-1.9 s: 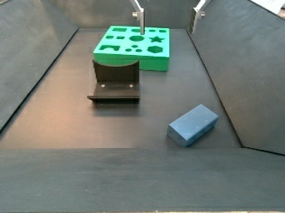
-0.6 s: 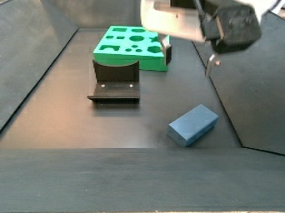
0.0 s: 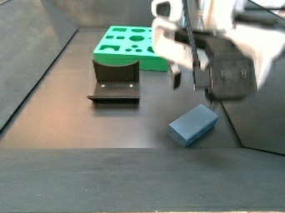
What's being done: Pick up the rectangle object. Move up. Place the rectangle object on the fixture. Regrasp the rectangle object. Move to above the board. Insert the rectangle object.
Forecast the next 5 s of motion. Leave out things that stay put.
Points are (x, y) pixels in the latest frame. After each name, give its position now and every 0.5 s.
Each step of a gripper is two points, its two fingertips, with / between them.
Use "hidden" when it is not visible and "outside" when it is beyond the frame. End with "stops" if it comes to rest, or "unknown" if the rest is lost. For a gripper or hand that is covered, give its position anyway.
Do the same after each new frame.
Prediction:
blue rectangular block: (193, 125) (193, 125) (193, 125) (193, 125) (193, 126) (194, 119) (198, 102) (199, 78) (198, 48) (181, 18) (163, 3)
gripper: (177, 89)/(210, 105) (185, 109)/(218, 129) (185, 115)/(215, 135) (192, 117)/(205, 126) (191, 119)/(205, 128) (194, 113)/(208, 122) (197, 99)/(212, 109) (203, 77)/(221, 87) (211, 52)/(232, 60) (175, 16)/(195, 20) outside

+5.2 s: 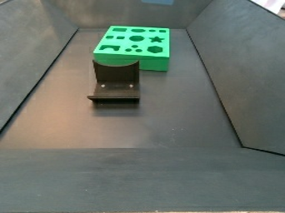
blue rectangular block: (159, 1) (142, 5) (124, 20) (116, 28) (115, 42) (115, 69) (114, 76) stops
gripper: outside (133, 1)/(151, 3) (115, 20)/(132, 22) (105, 19)/(122, 20) (107, 35)/(123, 35) (108, 64)/(122, 64) (107, 69)/(121, 69) (98, 66)/(129, 66) (93, 43)/(128, 44) (91, 19)/(128, 19) (93, 6)/(130, 5)

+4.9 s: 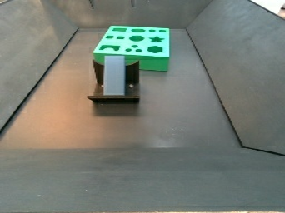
blue rectangular block: (114, 76) (114, 76) (114, 76) (114, 76) (114, 76) (114, 76) (114, 76) (114, 76) (114, 76) (115, 75) (114, 63)
gripper: (93, 5)/(130, 4) (93, 8)/(130, 5) (93, 9)/(130, 7) (93, 8)/(132, 6) (93, 6)/(133, 5) (92, 6)/(133, 3) (98, 31)/(136, 28) (101, 54)/(135, 51) (102, 69)/(134, 66) (101, 69)/(134, 66) (107, 54)/(122, 54)

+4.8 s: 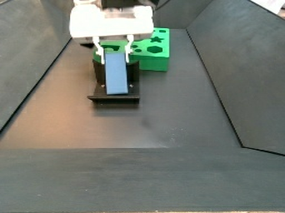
blue rectangular block: (116, 74) (111, 48) (107, 21) hidden hidden hidden hidden hidden (138, 1) (134, 2) (130, 3)
gripper: (109, 65)/(124, 64) (104, 38)/(120, 39) (100, 10)/(118, 11) outside outside outside outside outside outside outside outside

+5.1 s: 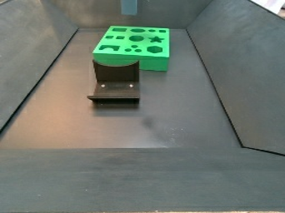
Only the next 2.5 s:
blue rectangular block: (129, 3) (124, 9) (121, 14) (115, 16) (119, 16) (122, 19)
gripper: outside outside (114, 7)/(124, 8) (108, 9)/(119, 10) (112, 9)/(123, 10) (115, 12)/(125, 13)

